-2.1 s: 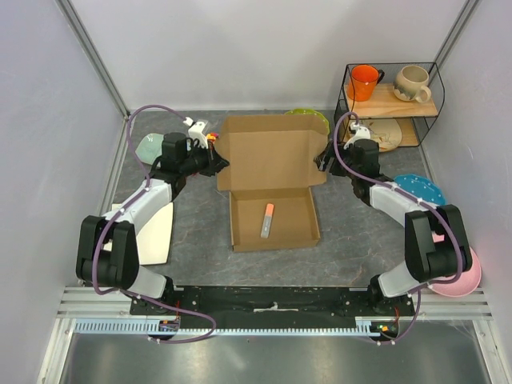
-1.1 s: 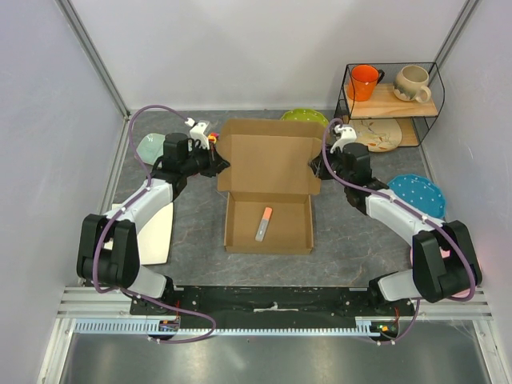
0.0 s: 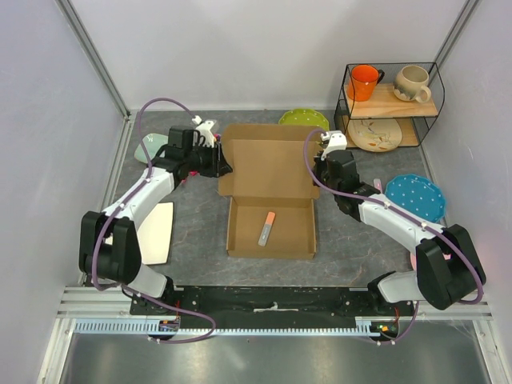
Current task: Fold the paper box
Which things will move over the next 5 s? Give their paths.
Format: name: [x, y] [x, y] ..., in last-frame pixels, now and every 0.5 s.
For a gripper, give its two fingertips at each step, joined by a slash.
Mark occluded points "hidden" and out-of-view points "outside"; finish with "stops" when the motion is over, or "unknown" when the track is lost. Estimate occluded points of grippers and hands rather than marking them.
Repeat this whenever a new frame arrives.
brown cardboard box: [270, 190] [271, 191] [275, 194] [280, 198] [282, 202] [282, 204] [277, 204] [272, 205] [263, 195] [260, 195] [262, 205]
grey highlighter with orange cap: [266, 229] [267, 229] [271, 233] [276, 235] [277, 236] [275, 236] [270, 232] [264, 229] [255, 212] [256, 210] [261, 217]
robot's left gripper: [226, 169]/[231, 170] [231, 175]/[231, 175] [231, 170]/[231, 170] [240, 177]/[240, 177] [242, 178]/[242, 178] [242, 182]/[242, 182] [242, 187]/[242, 187] [232, 179]/[232, 179] [222, 162]/[222, 162] [221, 173]/[221, 173] [222, 178]/[222, 178]
robot's right gripper: [315, 168]/[315, 168] [315, 169]/[315, 169] [316, 171]/[316, 171] [324, 174]/[324, 174] [326, 178]/[326, 178] [324, 181]/[324, 181] [325, 186]/[325, 186] [313, 179]/[313, 179] [302, 166]/[302, 166] [301, 169]/[301, 169] [303, 177]/[303, 177]

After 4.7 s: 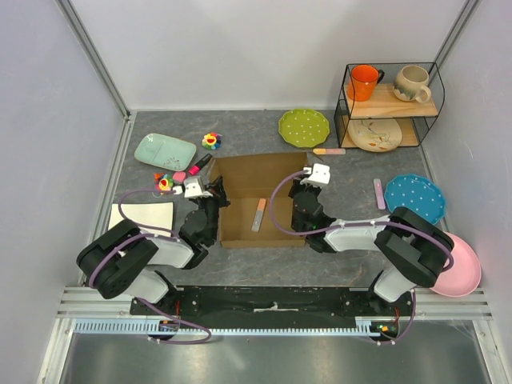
brown cardboard box: [260, 201] [264, 209] [271, 217] [273, 222] [274, 225] [273, 226] [272, 228] [269, 232] [264, 240] [260, 243] [258, 246]
grey highlighter with orange cap: [258, 215] [263, 218] [268, 227] [270, 231] [270, 234] [270, 235] [269, 237] [268, 238] [263, 240] [261, 241] hidden
robot's left gripper: [222, 176]/[222, 176] [223, 183]/[223, 183] [230, 189]/[230, 189] [232, 191]/[232, 191] [234, 192]/[234, 192] [236, 192]/[236, 192] [236, 193]/[236, 193] [234, 194]/[234, 194] [230, 205]/[231, 205] [228, 209]/[230, 209] [226, 220]/[228, 220]
robot's right gripper: [302, 172]/[302, 172] [304, 184]/[304, 184] [305, 206]/[318, 208] [306, 205]/[333, 207] [325, 197]/[351, 197] [341, 186]/[366, 188] [329, 209]/[342, 211] [319, 216]/[329, 218] [318, 228]/[328, 229] [308, 204]/[326, 205] [259, 223]/[281, 211]

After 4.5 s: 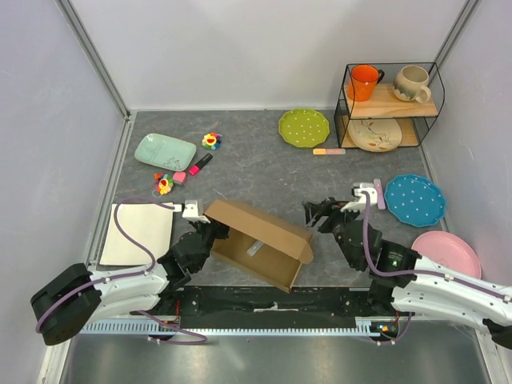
brown cardboard box: [259, 243] [257, 246] [256, 248] [255, 250] [255, 250] [256, 250] [254, 250] [253, 243] [264, 230] [269, 232] [270, 224]
robot's left gripper: [228, 209]/[229, 209] [226, 220]/[228, 220] [213, 227]/[216, 226] [183, 216]/[187, 215] [212, 191]/[226, 188] [235, 205]/[246, 204] [232, 205]/[242, 203] [227, 201]/[236, 198] [240, 198]/[247, 195] stops
robot's right gripper: [303, 201]/[323, 202] [258, 224]/[280, 211] [263, 231]/[285, 218] [261, 237]/[283, 223] [273, 227]/[297, 217] [294, 241]/[317, 241] [289, 262]/[311, 267] [283, 252]/[305, 259] [298, 199]/[320, 206] [313, 240]/[335, 247] [297, 221]/[316, 230]

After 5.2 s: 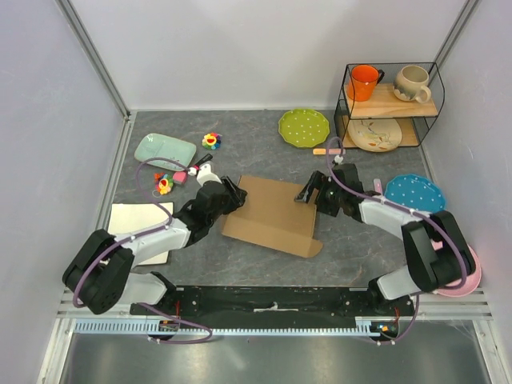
brown cardboard box: [272, 215] [274, 214] [278, 214] [282, 217] [286, 222] [286, 227] [281, 224] [270, 217] [262, 218] [265, 216] [271, 216]
robot's left gripper: [236, 197]/[246, 193] [223, 203]/[237, 200] [237, 207]/[242, 205] [241, 214]/[245, 213] [231, 219]/[241, 215] [236, 223]/[247, 219] [244, 223]/[244, 223] [227, 192]/[233, 189] [219, 194]/[228, 191] [227, 201]/[229, 200] [230, 201]/[231, 201]
robot's right gripper: [297, 199]/[315, 208] [296, 190]/[313, 199] [298, 192]/[315, 200] [298, 193]/[315, 201] [302, 198]/[319, 205] [302, 202]/[318, 210] [300, 202]/[316, 211] [293, 203]/[308, 214] [289, 201]/[305, 210] [293, 198]/[307, 204] [295, 195]/[308, 201]

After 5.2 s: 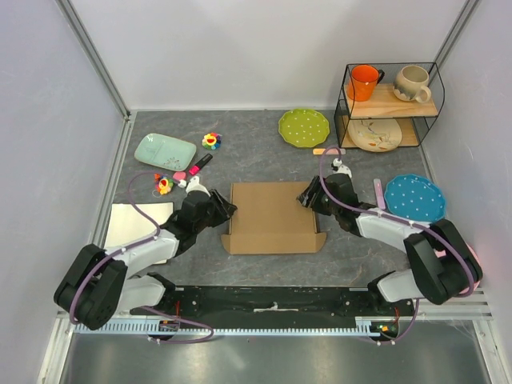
robot's left gripper: [227, 210]/[235, 207] [224, 216]/[233, 211] [234, 217]/[238, 215] [232, 216]/[235, 215] [216, 210]/[221, 208] [222, 220]/[222, 220] [224, 220]/[224, 220] [226, 221]/[226, 221] [229, 226]/[229, 226] stops
robot's right gripper: [300, 198]/[313, 202] [313, 204]/[328, 209] [312, 205]/[317, 207] [311, 205]/[322, 209] [332, 207]/[337, 209] [329, 227]/[329, 227] [321, 227]/[321, 227] [319, 229]/[319, 229] [319, 230]/[319, 230] [319, 224]/[319, 224] [320, 220]/[320, 220]

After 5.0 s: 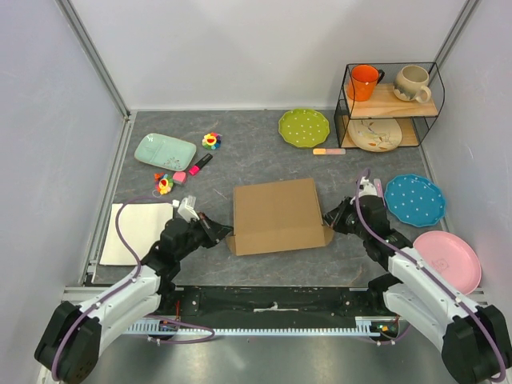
brown cardboard box: [278, 217] [281, 211] [283, 208] [283, 205] [279, 197] [276, 182] [278, 174] [278, 179] stops
robot's left gripper: [233, 227]/[233, 227] [233, 209]/[233, 209] [234, 195]/[234, 195] [234, 194]/[234, 194] [232, 187]/[232, 187] [229, 173]/[230, 172] [230, 163]/[231, 162] [229, 172]/[231, 170] [227, 168]/[230, 165] [199, 163]/[203, 159] [207, 166]/[215, 165]
robot's right gripper: [321, 216]/[321, 216] [326, 203]/[326, 203] [327, 207]/[327, 207] [329, 202]/[329, 202] [323, 191]/[324, 191] [319, 174]/[331, 180] [322, 160]/[335, 167] [319, 164]/[334, 174] [323, 167]/[338, 177] [351, 159]/[367, 172] [343, 137]/[363, 145]

